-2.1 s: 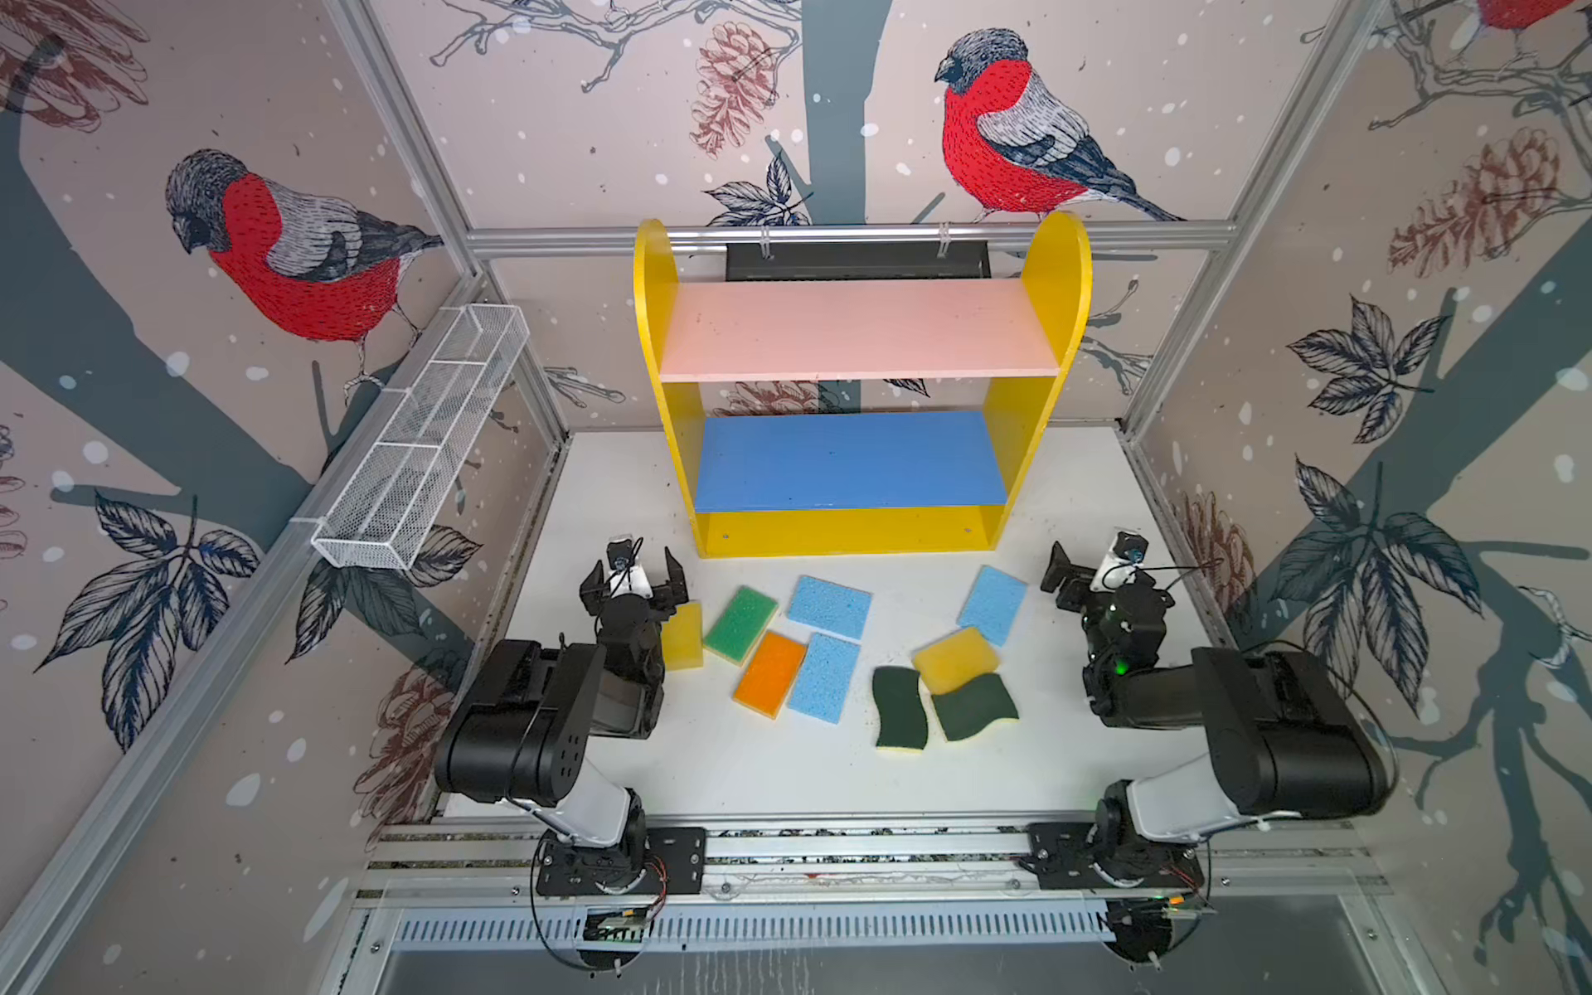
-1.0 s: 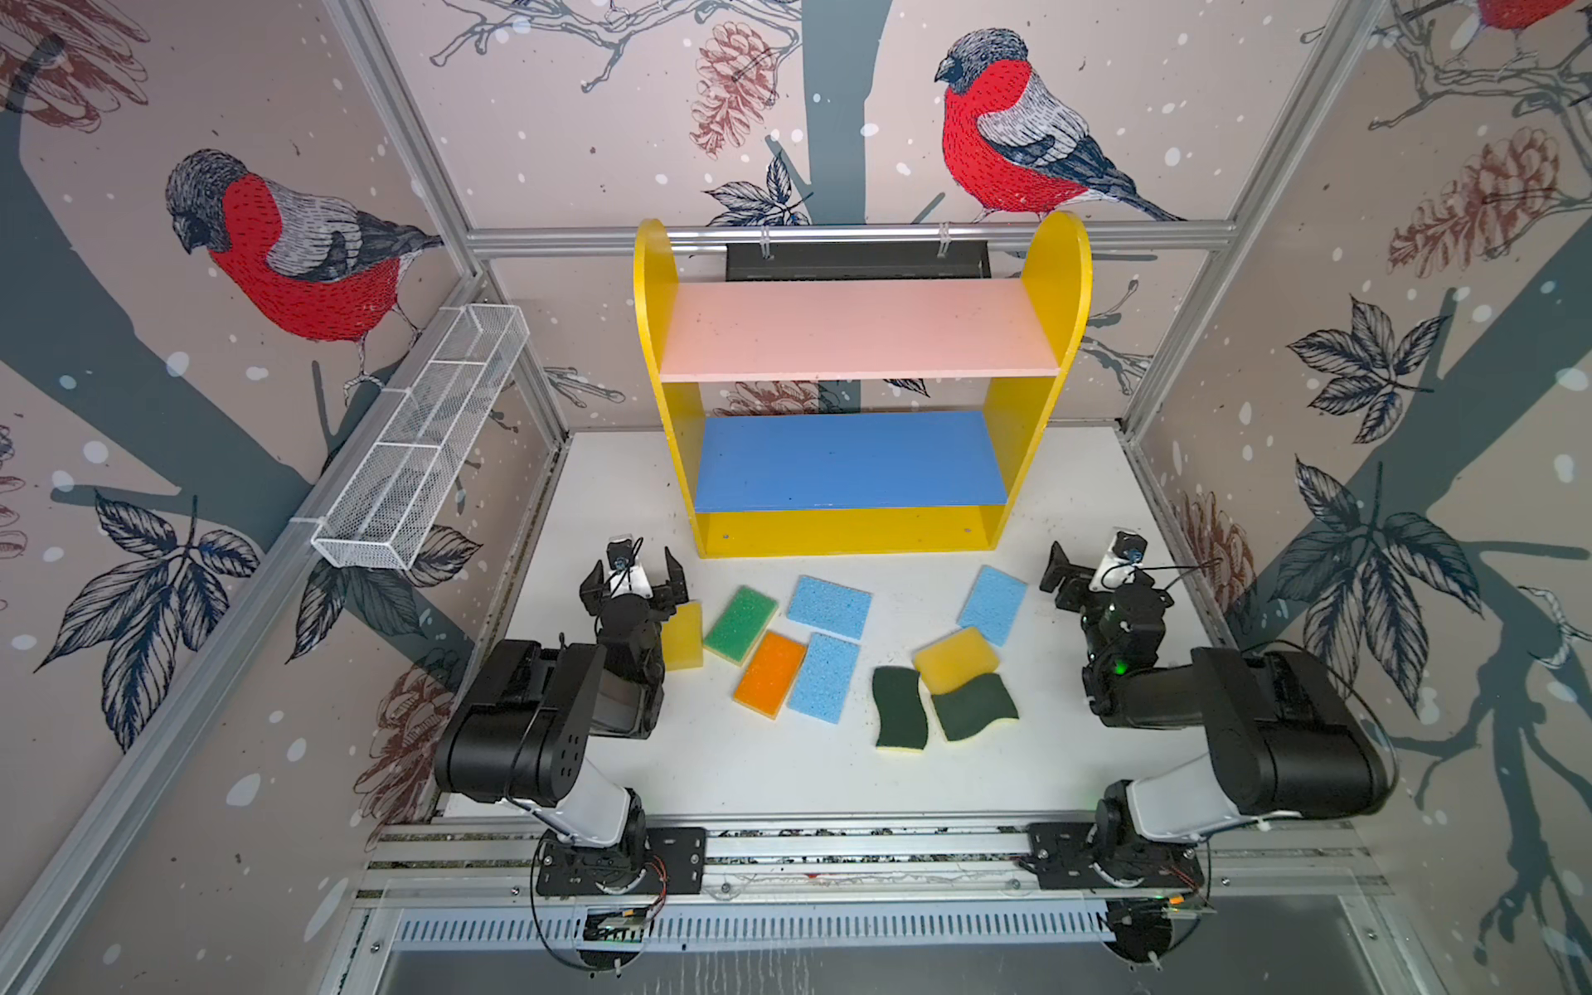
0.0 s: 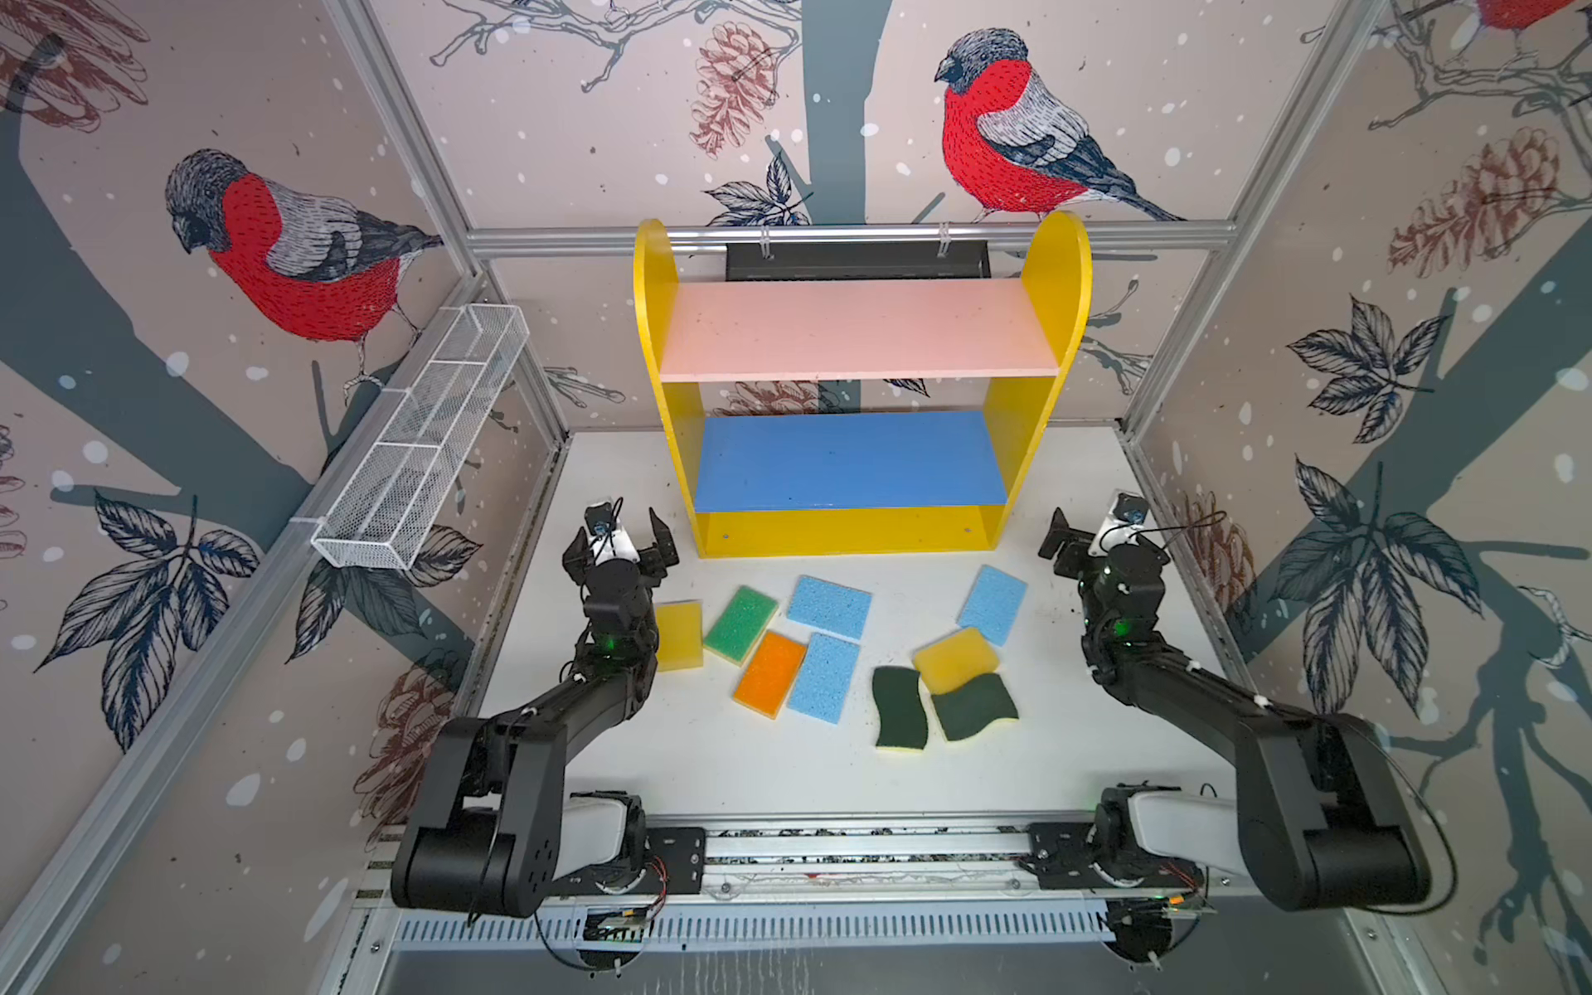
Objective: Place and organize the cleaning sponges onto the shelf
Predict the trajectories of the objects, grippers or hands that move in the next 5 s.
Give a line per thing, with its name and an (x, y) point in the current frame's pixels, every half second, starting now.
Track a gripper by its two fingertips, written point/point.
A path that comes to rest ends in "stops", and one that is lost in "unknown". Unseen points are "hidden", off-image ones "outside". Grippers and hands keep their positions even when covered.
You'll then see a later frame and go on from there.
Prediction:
light blue sponge: (992, 602) (992, 602) (992, 602) (992, 602) (999, 606) (1027, 605) (1037, 606) (1035, 604) hidden hidden hidden
robot's left gripper: (587, 528)/(651, 511) (592, 542)/(648, 519) (622, 559)/(669, 538) (619, 569)/(666, 547) (621, 567)/(668, 545) (623, 566)/(670, 545) (626, 563)/(673, 543) stops
robot's right gripper: (1058, 511)/(1123, 526) (1012, 538)/(1073, 561) (992, 570)/(1047, 594) (983, 599)/(1028, 620) (983, 610)/(1021, 628) (1022, 611)/(1058, 632) (1026, 612)/(1073, 639) (1000, 611)/(1055, 637) (1000, 614)/(1058, 639) (1009, 612)/(1066, 638) (1016, 615)/(1061, 635)

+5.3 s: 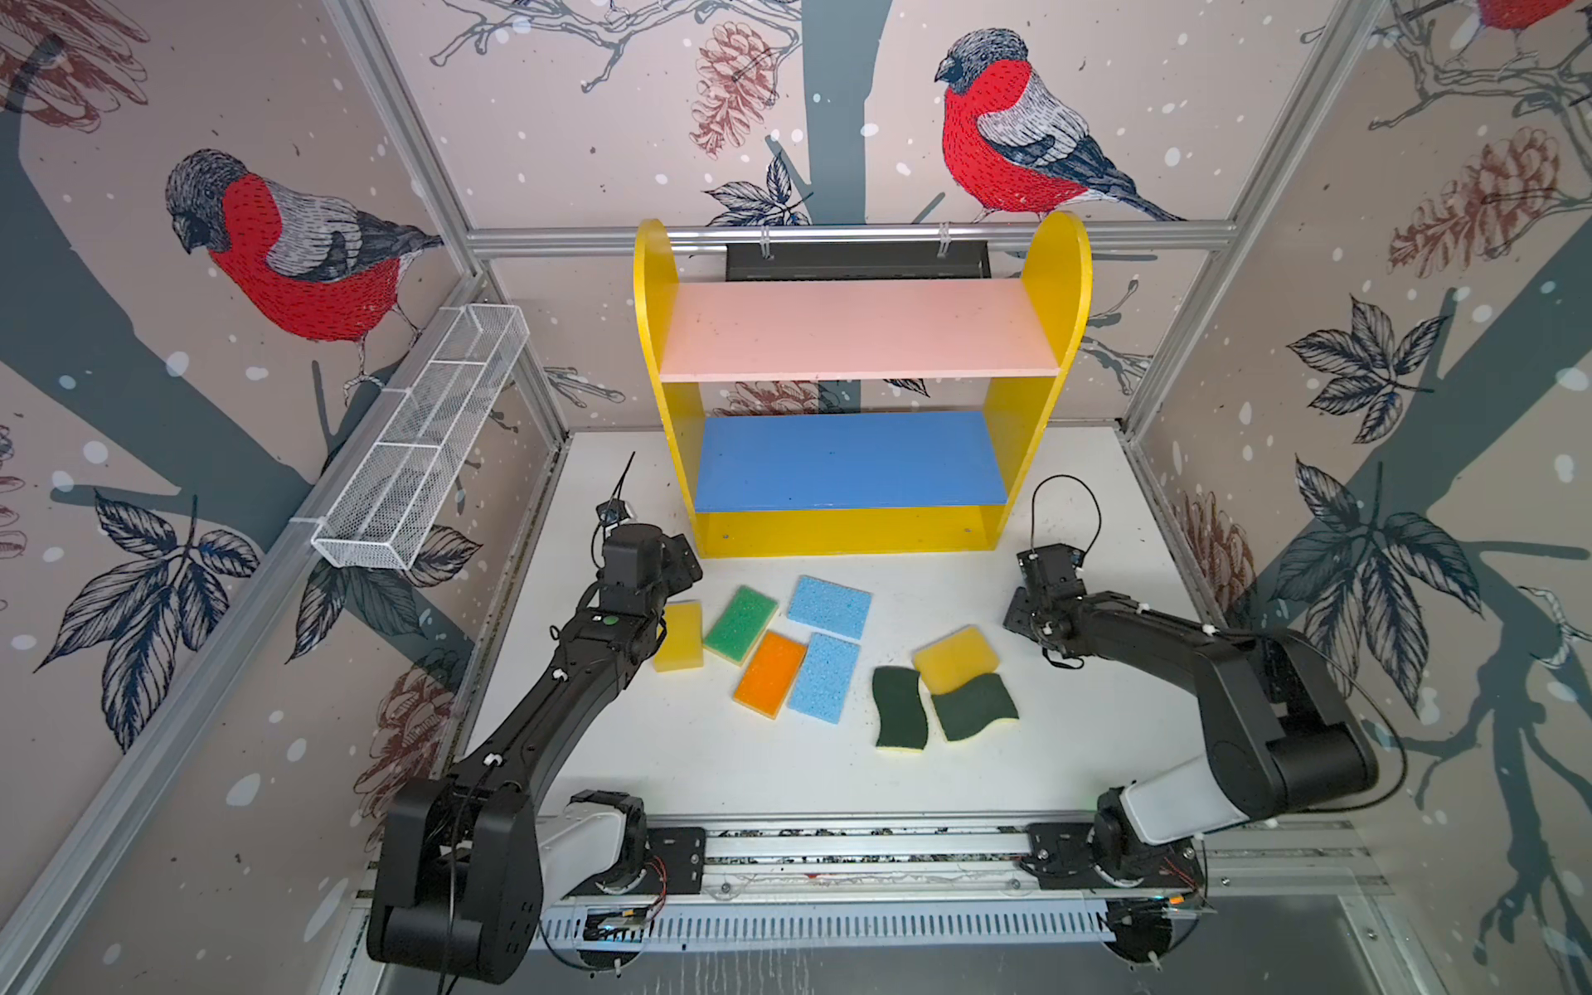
light blue sponge: hidden (1027, 602) (1009, 558) (987, 503) (973, 449) (990, 378) (991, 321) (985, 298) (980, 291) (978, 293) (976, 309)
robot's left gripper: (635, 563)/(683, 542) (632, 554)/(681, 533) (629, 546)/(679, 524) (628, 541)/(678, 519) (625, 524)/(675, 503) (624, 489)/(676, 468) (627, 479)/(679, 459) (632, 476)/(683, 456) stops
robot's right gripper: (1018, 617)/(1058, 634) (1009, 626)/(1047, 641) (993, 594)/(1033, 605) (969, 544)/(1012, 548) (955, 488)/(1001, 484) (968, 426)/(1019, 419) (975, 367)/(1028, 361) (961, 339)/(1012, 335) stops

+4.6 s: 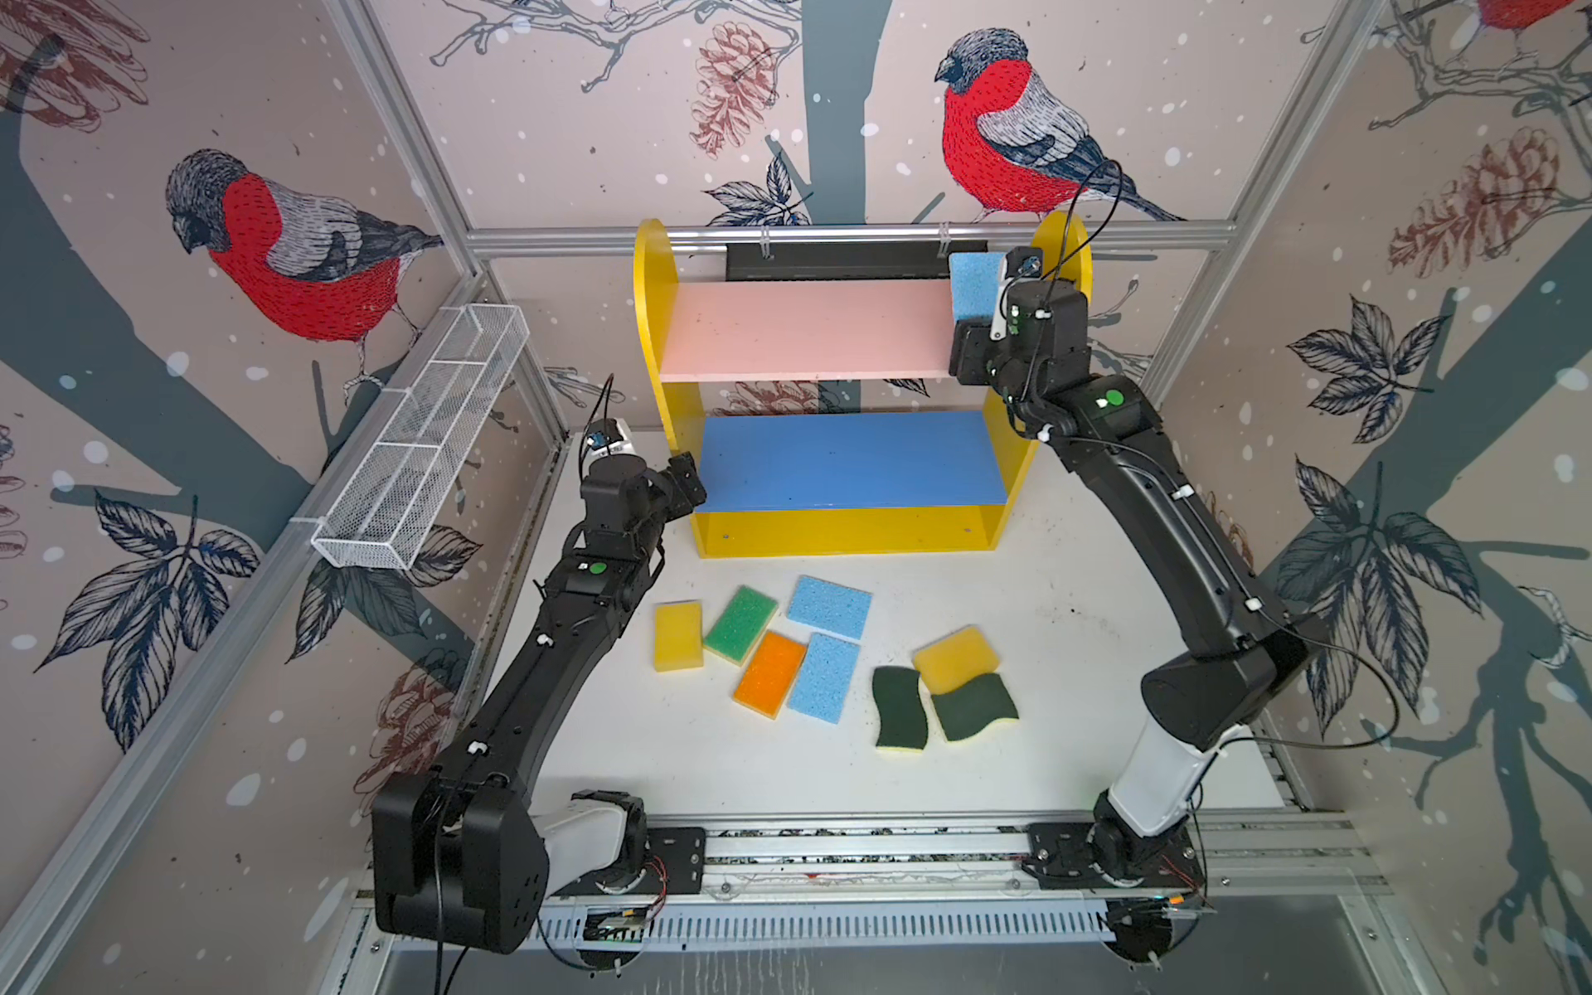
robot's left gripper: (638, 476)/(689, 456) (642, 481)/(692, 460) (642, 482)/(693, 462) (644, 485)/(694, 465) (644, 499)/(694, 479) (661, 528)/(712, 511) (718, 557)/(770, 551) (762, 607)/(814, 609) (785, 669)/(838, 677) (791, 697)/(844, 705) (790, 700)/(846, 710)
robot's right gripper: (956, 329)/(1008, 330) (952, 332)/(1008, 332) (947, 333)/(1011, 335) (954, 331)/(1023, 332) (965, 348)/(1040, 346) (965, 433)/(1034, 432) (974, 503)/(1037, 510) (968, 524)/(1027, 535) (956, 543)/(1012, 555) stops

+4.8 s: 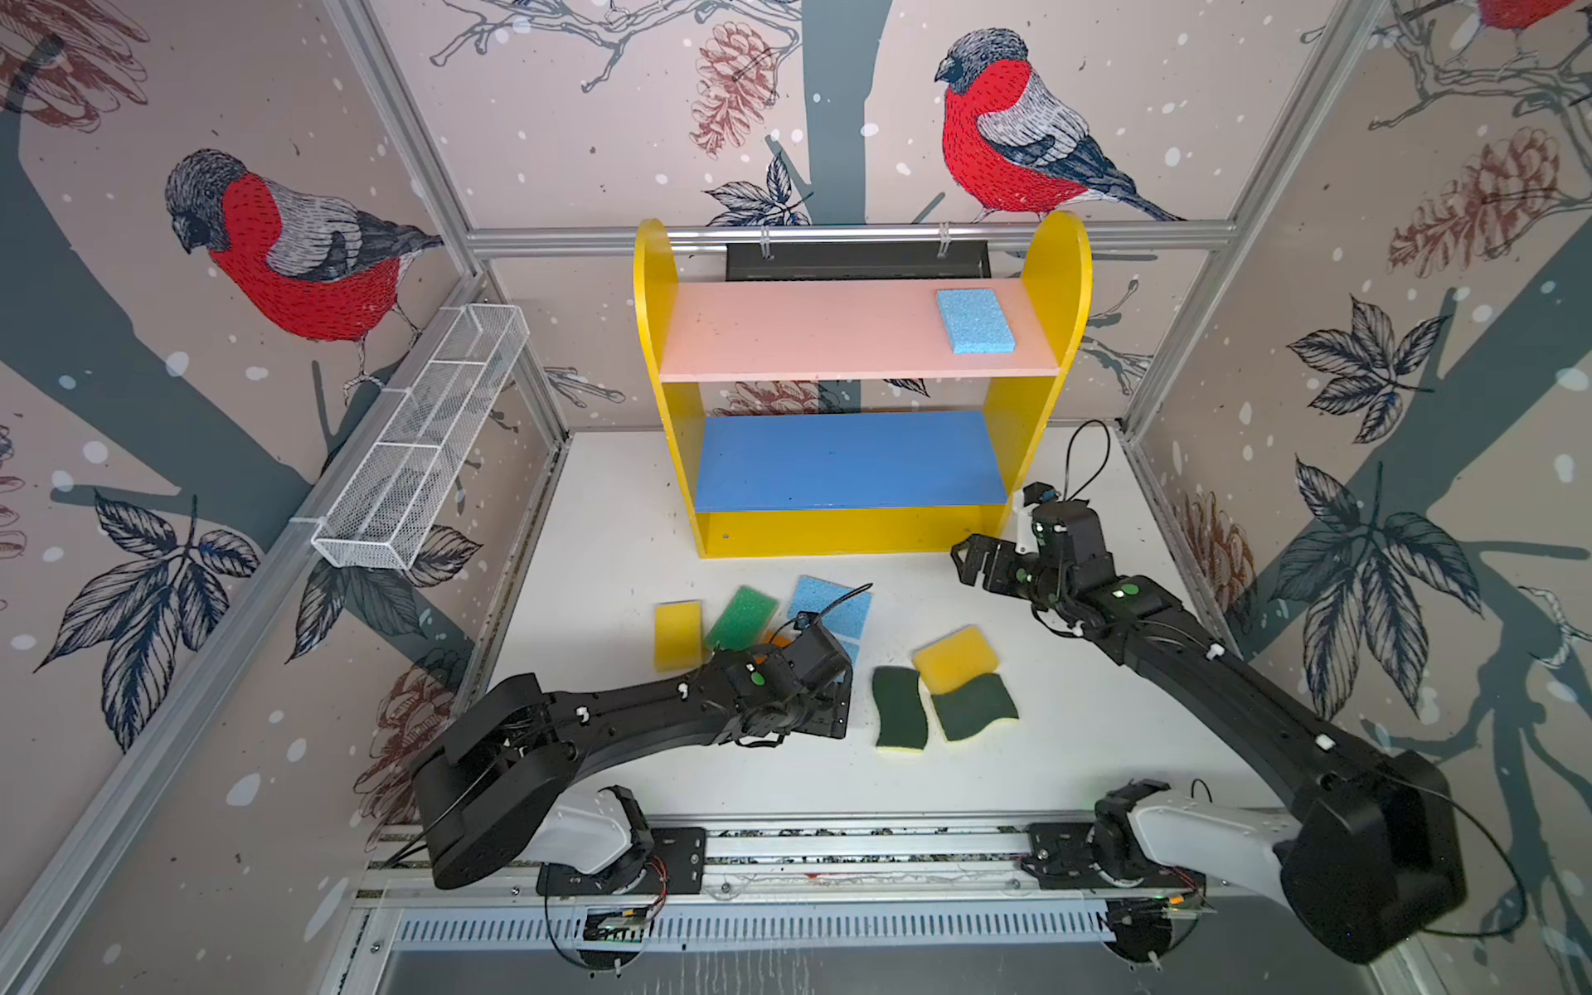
light blue sponge: (826, 672) (826, 672) hidden hidden hidden hidden hidden hidden hidden (781, 510) (774, 457)
robot's left gripper: (792, 701)/(845, 710) (785, 700)/(843, 711) (792, 698)/(849, 709) (799, 702)/(852, 718) (803, 697)/(858, 712) (806, 694)/(858, 707) (810, 693)/(850, 704) (781, 701)/(818, 712) (779, 646)/(820, 655) (752, 574)/(798, 581) (739, 496)/(789, 503)
robot's right gripper: (953, 551)/(1008, 563) (953, 552)/(1009, 563) (954, 555)/(1010, 566) (957, 559)/(1013, 570) (960, 563)/(1016, 573) (961, 561)/(1017, 571) (961, 557)/(1017, 567) (960, 555)/(1016, 564) (957, 551)/(1013, 559) (959, 541)/(1016, 544) (960, 526)/(1019, 526)

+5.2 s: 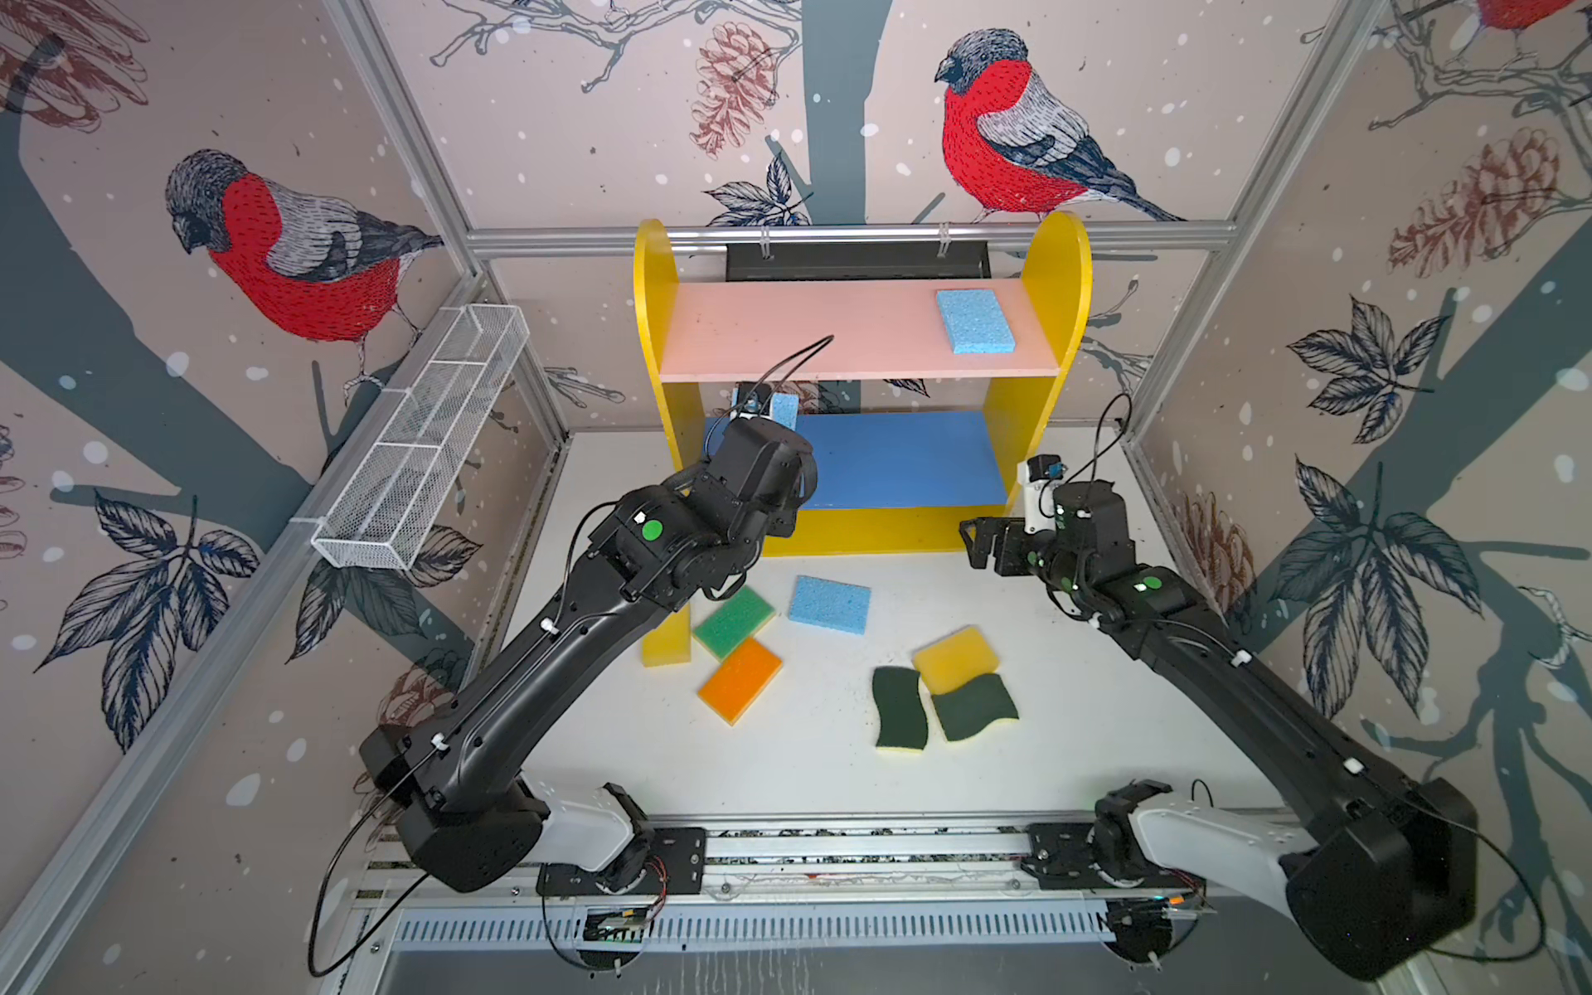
light blue sponge: (771, 430) (764, 353) (754, 318) hidden hidden hidden hidden hidden (739, 323) stops
robot's left gripper: (732, 470)/(782, 476) (724, 395)/(775, 401) (716, 356)/(766, 363) (715, 338)/(764, 343) (712, 338)/(762, 343) (704, 339)/(761, 342) (697, 338)/(759, 341) (705, 335)/(764, 336) (698, 322)/(761, 320) (681, 342)/(745, 340) (659, 425)/(722, 424)
robot's right gripper: (962, 526)/(1021, 525) (962, 524)/(1021, 522) (958, 521)/(1016, 518) (950, 525)/(1007, 522) (942, 524)/(998, 520) (934, 528)/(989, 523) (931, 529)/(987, 523) (933, 530)/(989, 524) (929, 533)/(986, 526) (913, 549)/(970, 537) (870, 588)/(922, 569)

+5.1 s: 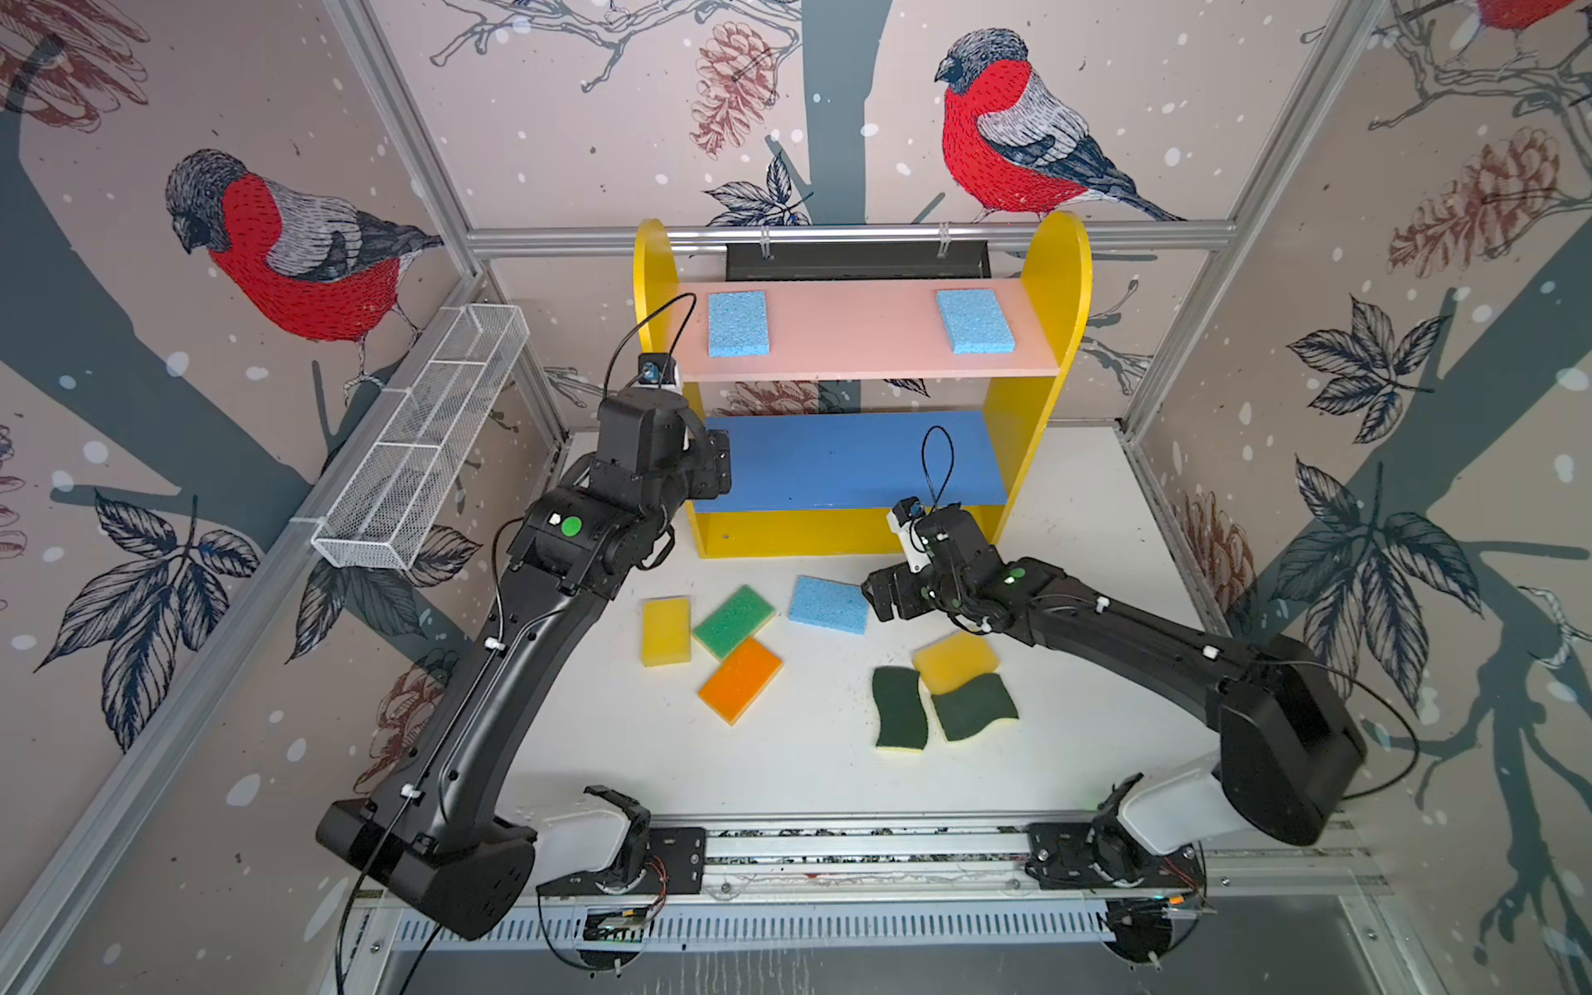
robot's left gripper: (657, 439)/(719, 439) (662, 537)/(718, 533) (683, 552)/(734, 547) (690, 554)/(739, 550) (691, 553)/(739, 549) (693, 550)/(741, 546) (693, 547)/(741, 541) (689, 551)/(739, 545) (685, 557)/(737, 550) stops
robot's right gripper: (863, 589)/(915, 571) (851, 602)/(899, 585) (849, 594)/(893, 581) (843, 589)/(879, 578) (842, 595)/(867, 586) (839, 614)/(864, 603) (826, 638)/(853, 622) (812, 659)/(849, 632) (800, 662)/(847, 628) stops

